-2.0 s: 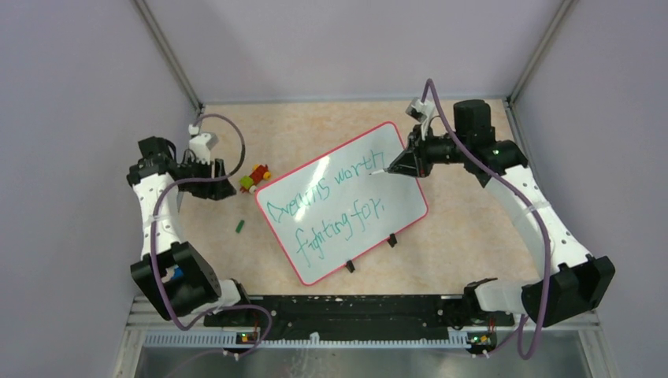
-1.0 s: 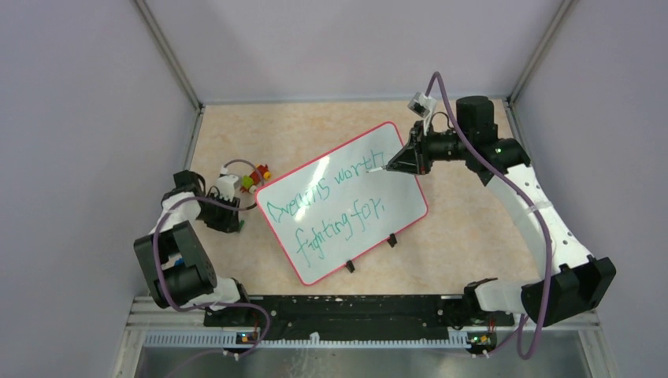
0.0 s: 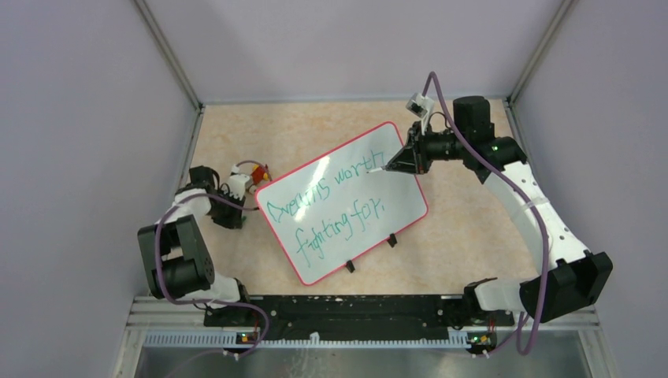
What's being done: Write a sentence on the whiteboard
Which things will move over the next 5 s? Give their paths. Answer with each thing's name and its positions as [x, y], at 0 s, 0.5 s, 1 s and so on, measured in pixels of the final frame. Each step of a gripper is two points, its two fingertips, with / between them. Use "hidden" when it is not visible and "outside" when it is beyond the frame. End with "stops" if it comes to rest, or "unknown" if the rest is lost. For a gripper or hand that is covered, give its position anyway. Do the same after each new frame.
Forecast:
green marker cap: [240, 223] hidden [284, 137] [335, 193] [340, 197] [343, 199] [345, 200] [346, 200] [350, 200] [351, 193] [351, 183]
white marker pen: [391, 167] [392, 166] [393, 165] [390, 176] [385, 187] [378, 191] [376, 192] [375, 192] [372, 194] [373, 187] [373, 179]
robot's left gripper: [239, 225]/[240, 226] [221, 157]/[223, 157] [280, 141]/[281, 143] [330, 196]/[330, 197] [336, 200]/[336, 201] [338, 202]/[338, 203] [340, 204]/[340, 205] [341, 204]/[341, 205] [345, 204]/[345, 204] [345, 198]/[346, 200] [344, 167]/[348, 187]
robot's right gripper: [387, 165]/[388, 164] [388, 164]/[389, 163] [390, 163]/[391, 163] [385, 175]/[386, 175] [380, 187]/[380, 186] [376, 189]/[376, 188] [374, 189]/[374, 188] [372, 190]/[372, 189] [367, 194]/[368, 193] [365, 190]/[365, 189] [367, 177]/[367, 176]

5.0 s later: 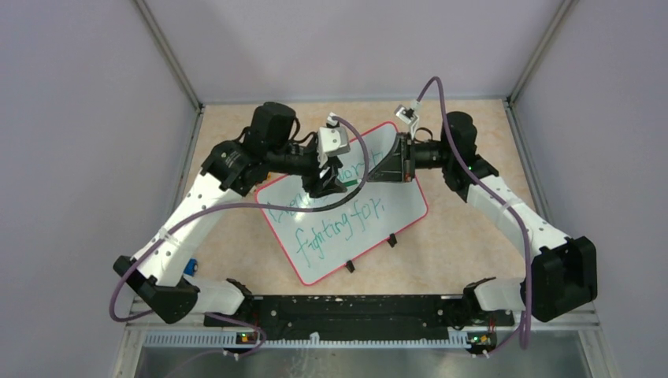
green marker cap: [351, 183] [349, 183] [348, 184] [346, 186] [345, 185] [335, 182] [330, 188] [332, 192] [339, 177] [377, 146] [450, 123]
white marker pen: [373, 179] [371, 179] [369, 180] [367, 182] [366, 180] [358, 184] [354, 198] [355, 206] [362, 192] [397, 164] [463, 143]
robot's left gripper: [343, 168]/[347, 188] [340, 180]/[342, 193] [347, 188]/[347, 190] [346, 191]/[347, 193] [344, 194]/[345, 196] [334, 175]/[333, 177] [329, 182]/[328, 184] [330, 185]/[329, 187] [332, 181]/[326, 190] [324, 149]/[325, 182] [259, 105]/[283, 122]
robot's right gripper: [367, 177]/[367, 176] [365, 179]/[365, 178] [362, 179]/[362, 178] [360, 181]/[360, 180] [358, 184]/[358, 183] [376, 181]/[376, 171] [363, 197]/[364, 188] [350, 205]/[352, 199] [349, 204]/[349, 204] [391, 156]/[391, 156] [469, 139]/[470, 139]

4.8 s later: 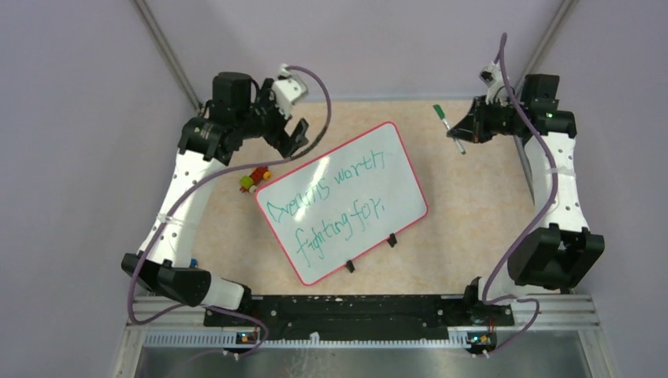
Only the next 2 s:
green marker cap: [438, 111] [475, 148] [490, 163] stops
white marker pen: [452, 133] [484, 164] [496, 178] stops
robot's left gripper: [286, 115]/[307, 140] [233, 135]/[258, 142] [228, 157]/[252, 161] [228, 159]/[251, 163] [208, 140]/[232, 142]
robot's right gripper: [449, 133]/[450, 133] [483, 165]/[484, 165] [496, 179]/[496, 179] [490, 181]/[500, 181] [485, 158]/[509, 159]

